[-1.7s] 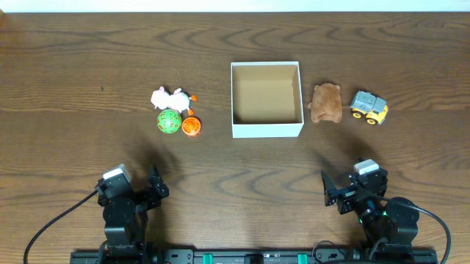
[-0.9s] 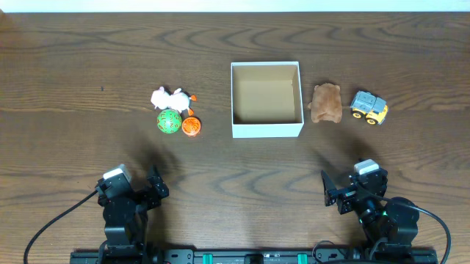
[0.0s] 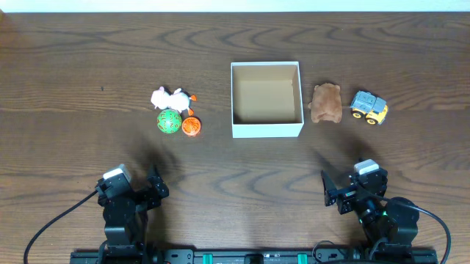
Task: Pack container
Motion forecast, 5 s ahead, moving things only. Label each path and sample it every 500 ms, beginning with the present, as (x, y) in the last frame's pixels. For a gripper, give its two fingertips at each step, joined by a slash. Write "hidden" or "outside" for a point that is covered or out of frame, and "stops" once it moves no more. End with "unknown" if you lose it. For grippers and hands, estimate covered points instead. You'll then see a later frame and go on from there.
brown plush animal: (326, 103) (326, 103) (326, 103) (326, 103) (326, 103) (326, 103) (327, 104) (329, 90) (308, 88) (278, 92) (286, 92)
robot's left gripper: (120, 179)/(153, 166) (121, 178)/(155, 166) (119, 167)/(155, 154) (115, 136)/(154, 124) (103, 142)/(139, 127) stops
robot's right gripper: (322, 171)/(358, 160) (318, 170)/(353, 156) (321, 158)/(356, 146) (330, 112)/(365, 109) (322, 92)/(356, 94) (318, 93)/(350, 96) (317, 100)/(337, 101) (332, 93)/(335, 94) (281, 65)/(285, 64) (276, 85)/(281, 85) (279, 86)/(295, 86)

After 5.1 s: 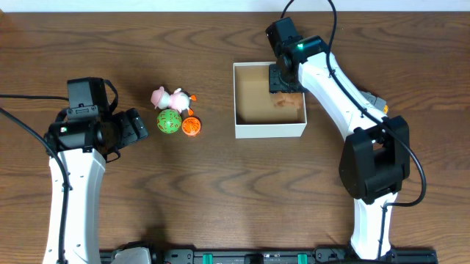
yellow and grey toy truck: (369, 108) (369, 108) (369, 108) (369, 108) (371, 110) (372, 114) (372, 115) (372, 114) (373, 115) (372, 119) (368, 121)
robot's right gripper: (277, 85)/(296, 85) (278, 74)/(308, 73) (359, 69)/(392, 80) (360, 80)/(392, 78) (357, 91)/(382, 84) (351, 109)/(372, 103) (356, 96)/(386, 87) (356, 104)/(385, 90) (357, 119)/(381, 106) (356, 118)/(378, 107) (359, 114)/(374, 112)

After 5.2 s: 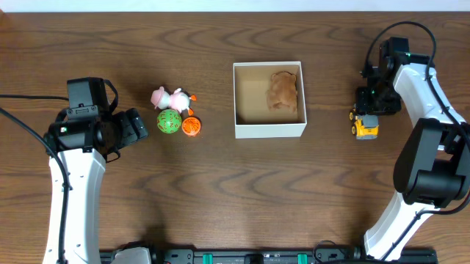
yellow and grey toy truck: (365, 121) (352, 113) (278, 79) hidden (254, 84) (253, 88) stops
robot's left gripper: (101, 143)/(137, 127) (101, 143)/(137, 127) (101, 143)/(137, 127) (101, 143)/(137, 127) (101, 143)/(137, 127) (101, 143)/(137, 127) (100, 143)/(137, 127) (115, 122)/(149, 106) (142, 102)/(169, 92) (152, 100)/(169, 93) (152, 87)/(159, 84)
robot's right gripper: (358, 113)/(374, 113) (346, 103)/(361, 104) (273, 75)/(288, 63) (251, 86)/(256, 70) (251, 90)/(255, 75) (251, 98)/(261, 68) (278, 68)/(312, 45) (321, 76)/(357, 77) (322, 79)/(357, 82) (322, 83)/(357, 87) (323, 88)/(358, 92)

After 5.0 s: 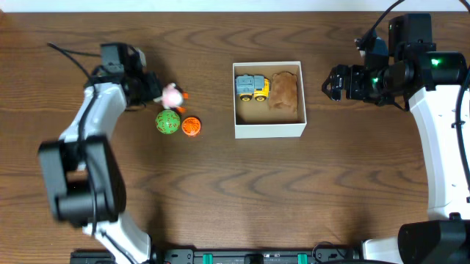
toy duck with pink hat: (167, 95) (202, 78) (276, 105) (289, 113) (290, 122) (294, 122) stops
green patterned ball: (167, 122) (170, 114) (170, 103) (166, 110) (170, 111) (171, 109) (170, 110) hidden hidden hidden (252, 89)
white cardboard box: (269, 100) (269, 100) (269, 100) (269, 100) (275, 108) stops
robot's left gripper: (152, 87)/(159, 84) (198, 71)/(200, 71) (268, 95)/(269, 95) (283, 105)/(285, 105) (280, 107)/(297, 108) (232, 99)/(253, 98) (170, 115)/(195, 110) (156, 117)/(180, 113) (163, 109)/(174, 108) (194, 86)/(206, 88) (249, 94)/(259, 98)
robot's right gripper: (323, 88)/(358, 92) (323, 88)/(359, 92) (356, 80)/(390, 95) (362, 80)/(396, 96) stops

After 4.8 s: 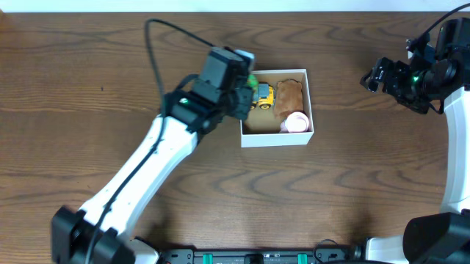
green patterned ball: (247, 84) (259, 96) (261, 106) (261, 120) (261, 127) stops
robot's left gripper: (240, 90)/(251, 94) (253, 106)/(269, 113) (248, 115)/(263, 121) (242, 106)/(269, 116) (193, 108)/(224, 116) (171, 120)/(200, 120) (177, 128)/(204, 129) (182, 130)/(199, 131) (184, 101)/(201, 103) (254, 89)/(270, 96) (249, 98)/(278, 110)

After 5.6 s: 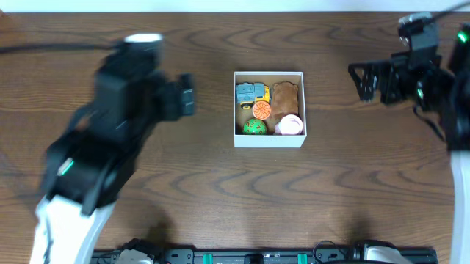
robot's left gripper: (134, 79)/(183, 78) (85, 107)/(138, 97) (86, 107)/(138, 96) (86, 107)/(138, 96) (85, 107)/(138, 96) (86, 107)/(138, 96) (86, 107)/(138, 96) (86, 107)/(138, 96) (86, 112)/(138, 101) (66, 138)/(112, 117) (98, 166)/(135, 149)
robot's right gripper: (349, 68)/(391, 58) (358, 96)/(408, 76) (356, 105)/(405, 85) (359, 102)/(409, 83) (339, 137)/(382, 121) (325, 165)/(363, 151) (322, 170)/(358, 156) stops

